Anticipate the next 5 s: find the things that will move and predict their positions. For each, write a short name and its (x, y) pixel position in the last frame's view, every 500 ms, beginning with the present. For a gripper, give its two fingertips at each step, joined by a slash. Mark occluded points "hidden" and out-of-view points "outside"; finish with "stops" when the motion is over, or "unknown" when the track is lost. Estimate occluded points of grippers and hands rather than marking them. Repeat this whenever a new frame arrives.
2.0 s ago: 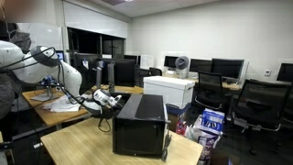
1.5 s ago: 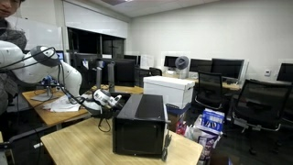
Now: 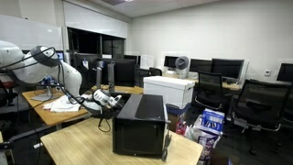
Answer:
gripper: (135, 116)/(131, 120) (135, 115)/(132, 120) (138, 116)/(134, 121) (139, 118)/(136, 123) (139, 119)/(136, 124) (138, 118)/(136, 123) (139, 121)/(138, 124) (139, 123)/(138, 124) (138, 122)/(138, 122) (132, 119)/(132, 119) (125, 113)/(125, 114)

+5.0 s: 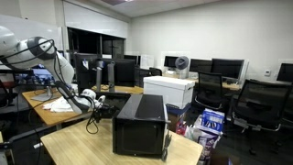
gripper: (125, 113)/(125, 114) (127, 112)/(127, 115) (131, 117)/(131, 121) (133, 119)/(132, 123) (136, 120)/(135, 123) (137, 118)/(136, 121) (142, 115)/(141, 118) (143, 116)/(142, 120) (143, 118)/(142, 124) (143, 119)/(142, 124) (145, 123)/(144, 126)

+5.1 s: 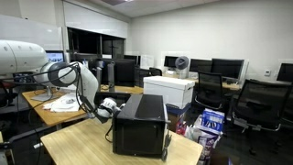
green and white snack bag: hidden hidden hidden (119, 118) (111, 111) (107, 102) (107, 95) (108, 87) (111, 84) (114, 82) (116, 81)
gripper: (145, 124)/(144, 126) (142, 123)/(142, 124) (133, 122)/(133, 123) (120, 118)/(119, 120) (105, 109)/(105, 110) (97, 98)/(97, 99) (98, 90)/(97, 91) (102, 84)/(102, 85) (107, 78)/(107, 79) (109, 77)/(109, 78) (111, 76)/(112, 76)

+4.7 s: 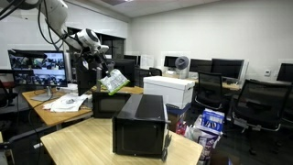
green and white snack bag: (114, 82) (117, 81) (120, 81) (124, 80) (130, 80) (136, 82) (142, 87) (147, 92) (146, 96) (145, 98) (139, 96)
gripper: (110, 76)/(110, 77) (112, 76)/(113, 76) (116, 77)/(116, 76) (121, 75)/(121, 75) (127, 74)/(128, 73) (132, 76)/(133, 76) (140, 80)/(141, 80) (146, 86)/(147, 85) (143, 90)/(144, 89) (142, 93)/(142, 92) (136, 93)/(136, 92)

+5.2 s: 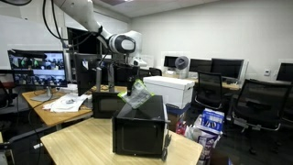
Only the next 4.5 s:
green and white snack bag: (136, 95) (150, 98) (152, 99) (152, 108) (152, 113) stops
gripper: (129, 96)/(130, 93) (123, 96)/(124, 93) (124, 95)/(124, 91) (121, 93)/(122, 90) (116, 86)/(115, 85) (116, 85)/(110, 85) (113, 85)/(104, 85) (110, 92)/(101, 89) (109, 93)/(99, 90) (94, 85)/(83, 83)

